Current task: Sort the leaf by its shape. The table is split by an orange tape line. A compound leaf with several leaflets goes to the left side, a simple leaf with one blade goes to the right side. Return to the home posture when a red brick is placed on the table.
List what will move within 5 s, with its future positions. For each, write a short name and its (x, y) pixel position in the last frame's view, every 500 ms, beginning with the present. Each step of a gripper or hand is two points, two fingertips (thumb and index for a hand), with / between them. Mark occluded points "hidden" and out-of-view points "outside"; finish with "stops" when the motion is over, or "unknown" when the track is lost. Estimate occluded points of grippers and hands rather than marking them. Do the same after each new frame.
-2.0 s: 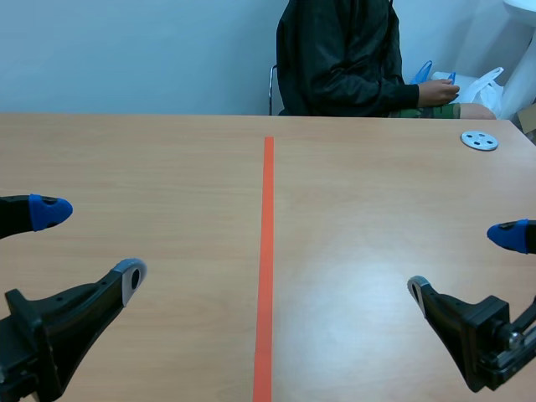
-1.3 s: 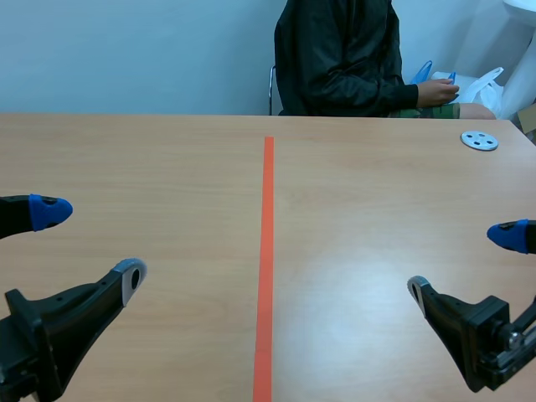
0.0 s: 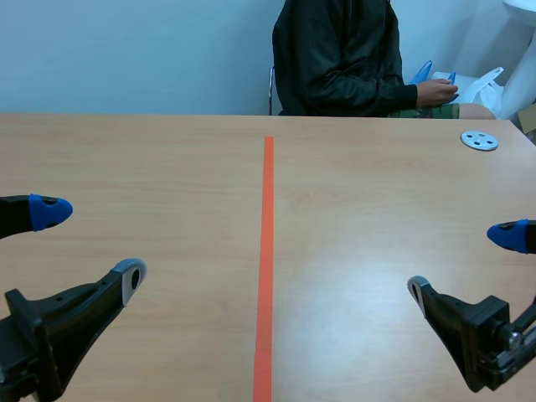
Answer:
white card with fern leaf: hidden hidden hidden (419, 66) (406, 50) (346, 101) (272, 212) (264, 273) stops
hand on the left: (450, 81)/(457, 87) (451, 81)/(458, 87) (451, 81)/(458, 87) (436, 75)/(445, 81) (400, 61)/(413, 65) (331, 99)/(346, 114) (263, 187)/(258, 213) (266, 245)/(241, 261) outside outside outside
hand on the right: outside outside outside (420, 56)/(425, 59) (429, 36)/(425, 44) (435, 71)/(432, 80) (429, 110)/(434, 117) (424, 110)/(429, 117) (403, 106)/(407, 115) (400, 98)/(403, 109) (407, 89)/(411, 101)
robot's right gripper: (417, 287)/(489, 240) (417, 287)/(489, 240) (417, 287)/(489, 240) (417, 287)/(489, 240) (417, 287)/(489, 240) (414, 290)/(488, 245) (415, 280)/(488, 233) (415, 271)/(487, 224) (410, 252)/(475, 198) (335, 271)/(390, 213) (284, 287)/(334, 240)

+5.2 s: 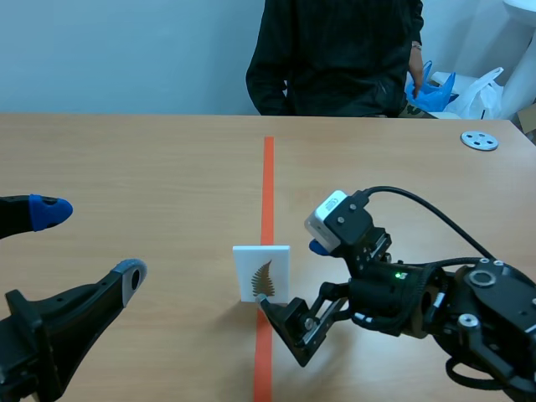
white card with fern leaf: (262, 274) (262, 274) (259, 275) (259, 272) (301, 237) (417, 172) (493, 161) (498, 175) (492, 191) (486, 207) (485, 210)
hand on the right: (410, 85)/(415, 97) (400, 90)/(406, 97) (397, 89)/(403, 94) (399, 84)/(406, 88) (400, 74)/(410, 78) (402, 80)/(412, 83) outside (425, 86)/(439, 89) (424, 88)/(437, 90) (423, 89)/(434, 92) (423, 51)/(433, 50)
robot's right gripper: (263, 302)/(310, 252) (228, 310)/(273, 257) (244, 295)/(264, 273) (253, 286)/(256, 282) (286, 232)/(288, 229) (403, 173)/(406, 172) (483, 163)/(487, 163) (492, 173)/(495, 173) (487, 193)/(491, 193) (472, 201)/(505, 203) (464, 170)/(532, 173)

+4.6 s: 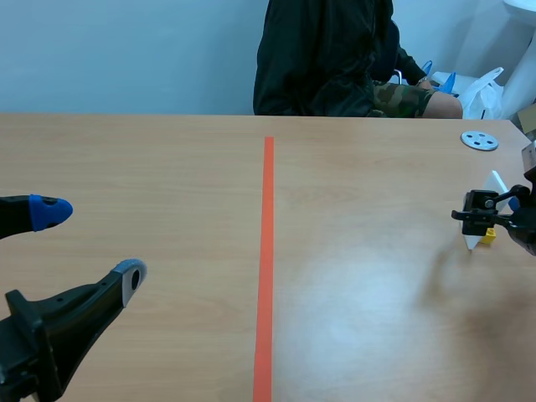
large white card with branching leaf: hidden hidden (407, 24) (409, 30) (408, 26) (387, 33) (284, 141) (267, 257) (267, 280) stops
hand on the left: outside outside (392, 48)/(402, 50) (389, 50)/(398, 47) (387, 47)/(397, 43) (361, 52)/(384, 56) (267, 153)/(270, 177) (265, 253)/(236, 272) (349, 136)/(340, 158) (387, 85)/(393, 95) (393, 87)/(398, 94)
hand on the right: (423, 90)/(434, 92) (423, 42)/(433, 40) (427, 16)/(434, 10) (431, 18)/(437, 14) (432, 12)/(441, 13) (427, 31)/(438, 28) (425, 46)/(442, 48) (438, 47)/(459, 50) (421, 43)/(424, 61) (392, 37)/(394, 57) (436, 55)/(434, 69)
robot's right gripper: (468, 198)/(509, 201) (467, 162)/outside (414, 145)/(483, 130) (366, 205)/(439, 175) (354, 266)/(429, 228) (354, 263)/(429, 225) (354, 263)/(429, 225) (356, 259)/(431, 220) (356, 259)/(431, 220) (340, 286)/(399, 245) (294, 316)/(336, 260)

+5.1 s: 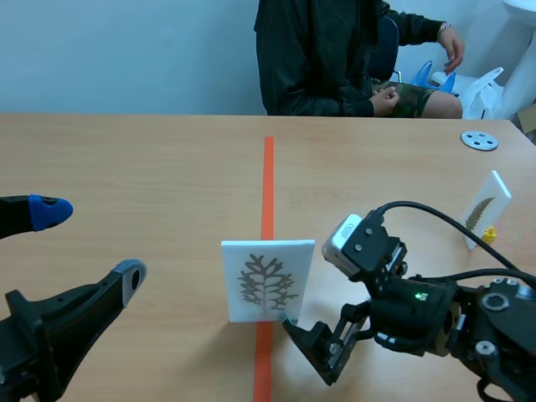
large white card with branching leaf: (267, 280) (267, 280) (268, 272) (290, 241) (373, 174) (437, 193) (479, 206) (484, 210) (478, 215) stops
small white card with round leaf: hidden hidden hidden (423, 40) (392, 52) (394, 54) (395, 54) (396, 55) (396, 56) (388, 54) (380, 51)
hand on the left: (394, 88)/(398, 95) (400, 94)/(403, 101) (401, 94)/(403, 102) (399, 94)/(401, 100) (399, 94)/(402, 100) (399, 94)/(402, 100) (399, 94)/(402, 100) (399, 94)/(402, 100) (399, 94)/(402, 100) (386, 75)/(392, 75) (374, 62)/(383, 59)
hand on the right: (448, 59)/(446, 72) outside outside (419, 21)/(428, 26) (391, 29)/(393, 43) (393, 29)/(395, 44) (394, 29)/(396, 45) (394, 30)/(397, 46) (394, 31)/(397, 47) (390, 29)/(391, 45) (387, 28)/(388, 43)
robot's left gripper: (62, 210)/(130, 258) (62, 210)/(130, 258) (62, 210)/(130, 258) (62, 210)/(130, 258) (62, 211)/(130, 258) (62, 195)/(131, 242) (64, 201)/(131, 248) stops
robot's right gripper: (284, 319)/(326, 262) (264, 315)/(290, 276) (276, 296)/(280, 292) (288, 266)/(290, 262) (379, 204)/(382, 202) (456, 223)/(459, 222) (466, 226)/(470, 226) (476, 232)/(480, 232) (472, 233)/(484, 233) (454, 229)/(502, 229) (481, 151)/outside

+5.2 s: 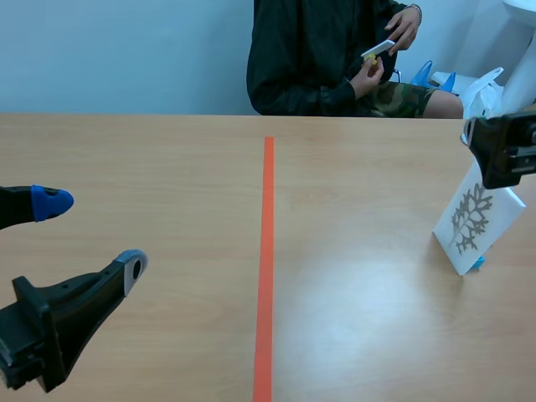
small white card with round leaf: (378, 50) (378, 50) (380, 50) (322, 154) (263, 258) (255, 286) (259, 294) (263, 302) stops
hand on the left: (369, 61)/(379, 59) (369, 61)/(379, 59) (369, 59)/(380, 58) (318, 148)/(314, 157) (266, 236)/(248, 257) outside outside outside outside outside outside
hand on the right: (386, 28)/(388, 42) (386, 31)/(387, 43) (387, 33)/(388, 44) (395, 43)/(394, 53) (402, 54)/(401, 63) outside outside outside outside outside (441, 72)/(452, 75)
robot's left gripper: (64, 202)/(131, 249) (64, 202)/(131, 249) (64, 202)/(131, 249) (64, 202)/(131, 249) (64, 202)/(131, 249) (64, 202)/(131, 249) (65, 209)/(133, 255) (95, 238)/(150, 288) (159, 277)/(205, 326) (210, 282)/(251, 335) (226, 276)/(265, 328)
robot's right gripper: (472, 127)/outside (387, 168)/(463, 147) (366, 204)/(438, 162) (367, 202)/(440, 161) (373, 210)/(445, 177) stops

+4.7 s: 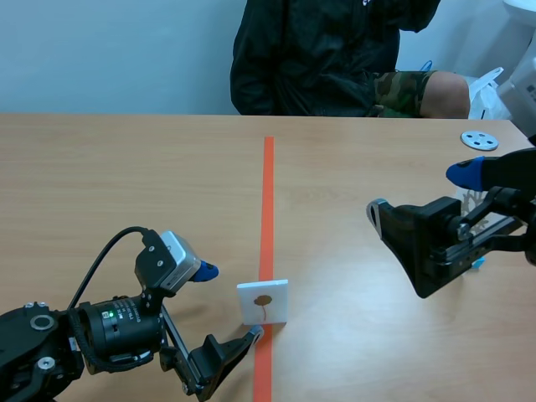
small white card with round leaf: (263, 302) (263, 302) (263, 302) (263, 301) (265, 289) (237, 244) (71, 176) (3, 214) (8, 224) (26, 233) (33, 237)
white card with green brick: hidden hidden hidden hidden hidden (437, 35) (391, 25) (389, 34) (394, 42) stops
hand on the left: outside outside outside outside outside outside (382, 34)/(394, 38) (378, 41)/(391, 48) (380, 44)/(392, 56) stops
hand on the right: outside (441, 72)/(452, 75) outside outside (422, 68)/(431, 69) (436, 28)/(443, 26) (399, 15)/(402, 22) (400, 23)/(403, 34) (396, 31)/(410, 38) (391, 30)/(411, 39) (389, 30)/(412, 40)
robot's left gripper: (214, 274)/(254, 324) (234, 269)/(276, 319) (254, 284)/(293, 335) (258, 292)/(272, 308) (259, 300)/(260, 301) (235, 238)/(235, 238) (47, 167)/(48, 167) outside (5, 229)/(6, 229) (19, 236)/(44, 232) (10, 178)/(62, 186)

